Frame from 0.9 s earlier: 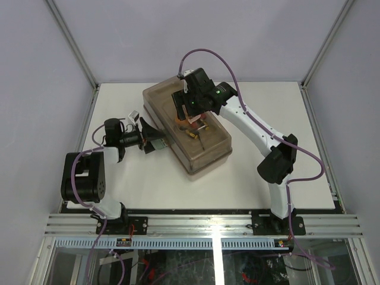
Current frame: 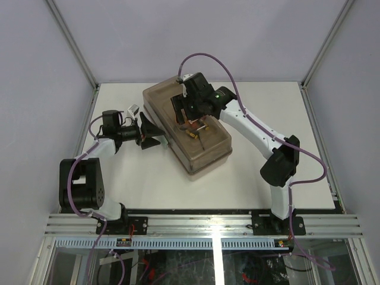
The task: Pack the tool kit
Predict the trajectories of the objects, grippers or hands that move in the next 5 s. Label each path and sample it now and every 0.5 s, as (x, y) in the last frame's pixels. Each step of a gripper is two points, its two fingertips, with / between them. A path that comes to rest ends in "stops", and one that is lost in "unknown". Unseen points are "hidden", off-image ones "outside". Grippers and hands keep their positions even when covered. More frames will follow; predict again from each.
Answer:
translucent brown toolbox: (187, 126) (187, 126) (187, 126) (188, 126) (187, 124) (187, 123) (187, 123) (187, 122) (188, 121) (189, 118) (189, 118)
robot's left gripper: (162, 142)/(166, 132) (161, 142)/(166, 134) (162, 143)/(167, 134) (163, 143)/(168, 134) (164, 144)/(169, 135) (165, 146)/(170, 137) (161, 142)/(166, 134) (164, 139)/(168, 132) (167, 138)/(171, 130) (169, 135)/(172, 127) (165, 135)/(172, 127)

